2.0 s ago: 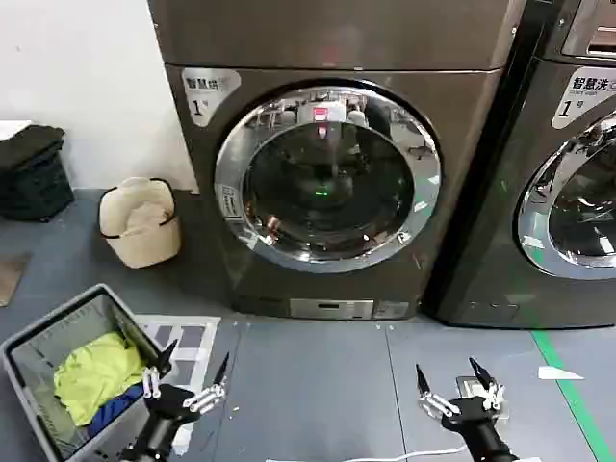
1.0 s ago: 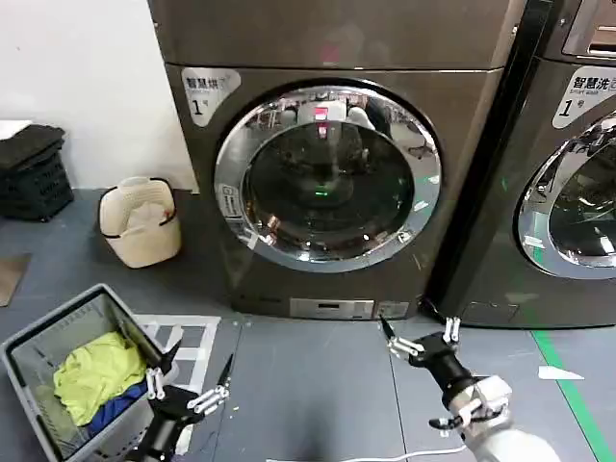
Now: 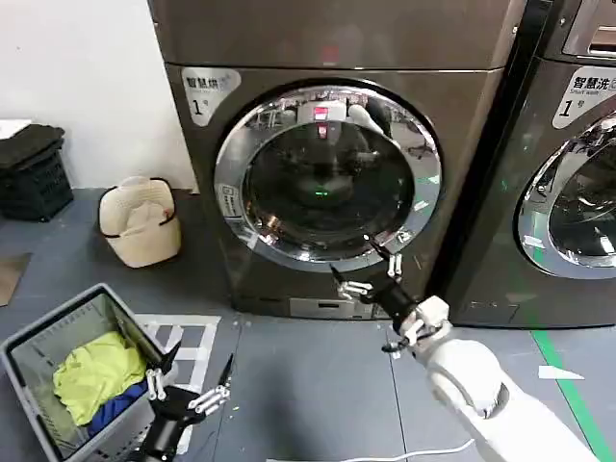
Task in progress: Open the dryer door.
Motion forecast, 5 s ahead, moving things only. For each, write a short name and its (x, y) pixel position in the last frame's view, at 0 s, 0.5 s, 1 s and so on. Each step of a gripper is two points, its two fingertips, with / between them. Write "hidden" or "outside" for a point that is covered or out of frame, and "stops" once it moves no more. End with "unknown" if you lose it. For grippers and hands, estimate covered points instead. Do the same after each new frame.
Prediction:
right gripper: (330, 265)/(367, 238) (309, 252)/(350, 231) (294, 247)/(335, 224) (277, 239)/(316, 213) (264, 235)/(304, 211) (252, 231)/(292, 209) (239, 227)/(281, 207) (228, 225)/(269, 204) (222, 223)/(263, 202) (218, 223)/(257, 200) (215, 221)/(254, 199)

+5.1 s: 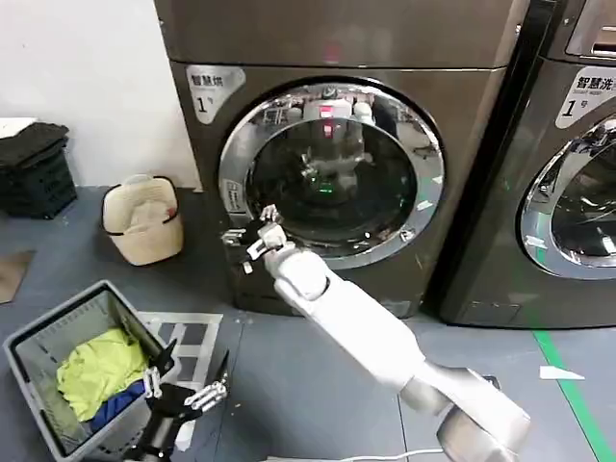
round chrome and glass dryer door: (331, 176) (330, 175) (335, 175) (338, 176) (337, 177) (333, 175) (327, 178) (316, 184) (309, 194) (307, 205) (307, 217)
left gripper: (176, 338)/(228, 349) (176, 338)/(228, 349) (176, 338)/(228, 349) (176, 338)/(228, 349) (176, 338)/(228, 349) (177, 338)/(228, 349) (177, 337)/(228, 349) (176, 336)/(227, 348) (172, 331)/(223, 344) (136, 311)/(187, 322) (114, 281)/(166, 288)
right gripper: (215, 220)/(253, 198) (212, 217)/(251, 196) (217, 217)/(255, 196) (220, 218)/(258, 197) (218, 218)/(257, 196) (213, 215)/(252, 194) (201, 218)/(243, 194) (189, 237)/(232, 209) (184, 268)/(229, 233) (188, 298)/(233, 255) (196, 329)/(239, 278)

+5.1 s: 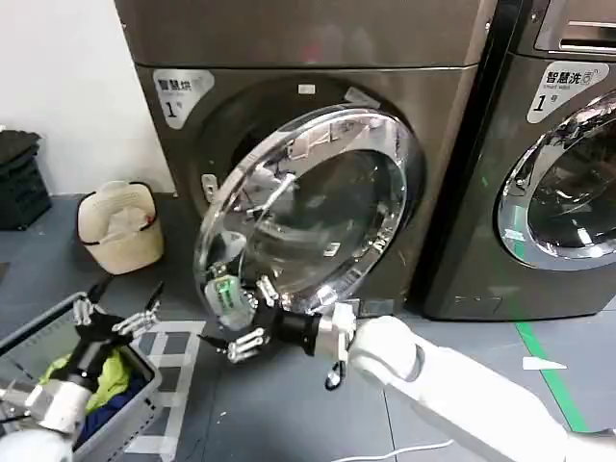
round chrome and glass dryer door: (307, 219) (319, 232) (331, 245) (350, 254) (357, 255) (375, 263) (396, 273) (447, 286) (497, 293) (519, 287) (532, 276)
left gripper: (111, 275)/(163, 281) (143, 264)/(193, 278) (175, 253)/(223, 274) (227, 262)/(262, 295) (260, 277)/(284, 322) (293, 281)/(315, 330) (326, 282)/(350, 333) (362, 282)/(388, 332) (396, 276)/(421, 328) (422, 265)/(448, 315) (445, 251)/(474, 299)
right gripper: (197, 335)/(240, 283) (225, 364)/(263, 303) (253, 394)/(287, 322) (290, 416)/(316, 336) (331, 398)/(346, 328) (415, 388)/(436, 327) (510, 383)/(541, 330) outside outside outside outside

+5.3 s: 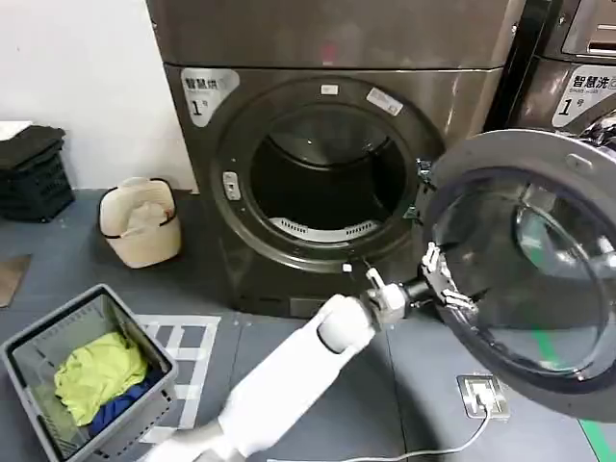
round chrome and glass dryer door: (539, 269) (549, 249) (551, 244) stops
left gripper: (459, 243)/(489, 289) (455, 239)/(486, 282) (462, 245)/(495, 289) (432, 257)/(474, 301) (313, 269)/(359, 307) (186, 282)/(232, 293) (138, 294)/(177, 293) (116, 308)/(150, 304) (94, 324)/(127, 318) (55, 351)/(86, 328) (51, 373)/(85, 343)

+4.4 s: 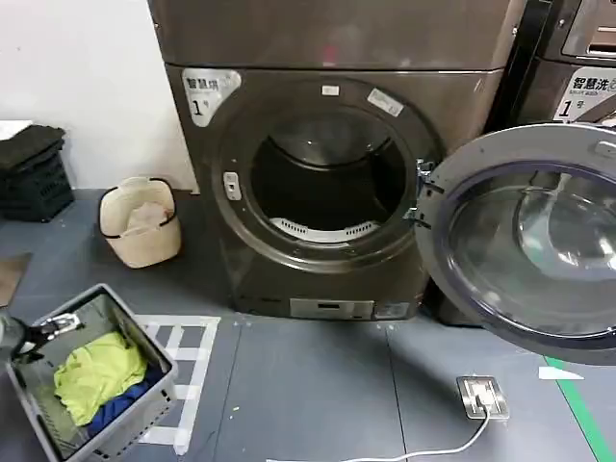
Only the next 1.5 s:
left gripper: (56, 346)/(87, 325) (52, 369)/(85, 340) (49, 382)/(84, 349) (49, 387)/(86, 354)

